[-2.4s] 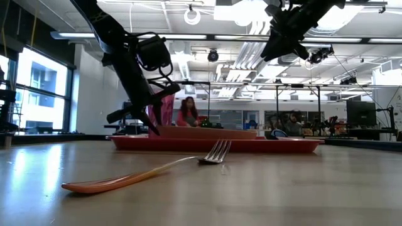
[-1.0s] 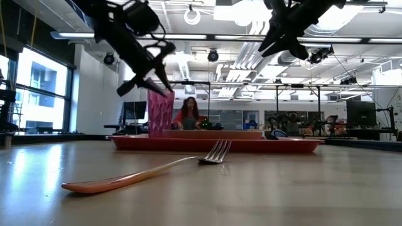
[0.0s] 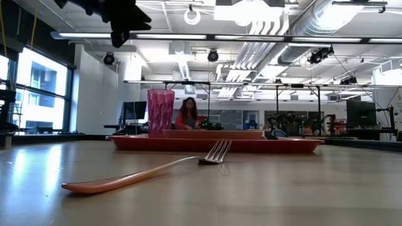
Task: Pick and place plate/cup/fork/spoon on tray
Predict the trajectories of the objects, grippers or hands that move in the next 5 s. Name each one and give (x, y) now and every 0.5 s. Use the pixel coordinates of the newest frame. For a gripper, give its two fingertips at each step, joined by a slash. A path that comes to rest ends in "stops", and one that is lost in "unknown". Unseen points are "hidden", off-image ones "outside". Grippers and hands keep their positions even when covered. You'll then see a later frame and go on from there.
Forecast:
fork with orange handle: (154, 171) (154, 171) (154, 171) (154, 171) (154, 171) (154, 171) (154, 171) (154, 171) (152, 171) (169, 174) (187, 178)
robot's left gripper: (151, 28)/(151, 23) (138, 42)/(138, 37) stops
robot's right gripper: outside outside outside outside (179, 19)/(188, 25) (192, 68)/(203, 73) (193, 116)/(205, 120) (191, 141)/(203, 146) (191, 149)/(203, 153) (198, 160)/(206, 163) (207, 162)/(208, 163)

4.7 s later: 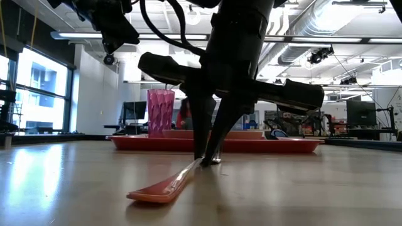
fork with orange handle: (181, 176) (185, 166) (193, 124) (215, 72) (222, 56) (229, 62) (245, 72) (268, 83) (269, 105) (270, 127) (268, 134)
robot's left gripper: (138, 42)/(138, 38) (138, 43)/(138, 38) (138, 42)/(138, 38) (139, 42)/(138, 38) (140, 42)/(139, 37) (142, 39)/(142, 35) (148, 39)/(148, 36) (147, 44)/(148, 40) stops
robot's right gripper: (204, 161)/(205, 162) (204, 161)/(204, 161) (187, 111)/(187, 111) (210, 63)/(210, 63) (212, 48)/(212, 48) (214, 55)/(214, 55) (235, 68)/(235, 68) (260, 83)/(260, 83) (266, 113)/(266, 113) (264, 122)/(264, 122) (264, 134)/(264, 134)

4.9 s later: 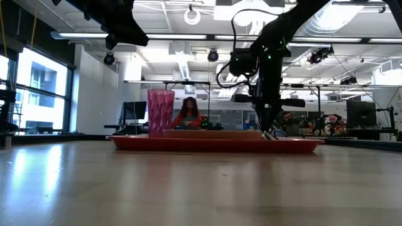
robot's left gripper: (147, 45)/(148, 41) (147, 45)/(148, 42) (147, 45)/(148, 42) (147, 45)/(148, 42) (147, 45)/(148, 42) (147, 45)/(148, 42) (147, 45)/(148, 42) (147, 45)/(148, 41) (141, 19)/(141, 14) (117, 16)/(116, 11) (101, 44)/(99, 40)
robot's right gripper: (263, 133)/(263, 133) (263, 142)/(263, 142) (263, 142)/(264, 142) (264, 142)/(266, 142) (266, 142)/(269, 142) (266, 142)/(268, 142) (266, 142)/(268, 142) (266, 139)/(268, 139) (245, 96)/(247, 97) (200, 15)/(200, 17) outside

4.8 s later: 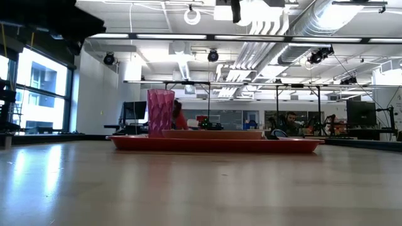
robot's left gripper: (107, 29)/(105, 24) (102, 66)/(100, 62) (103, 70)/(101, 66) (102, 74)/(100, 71) stops
robot's right gripper: outside outside outside (320, 16)/(320, 18) (310, 61)/(310, 63) stops

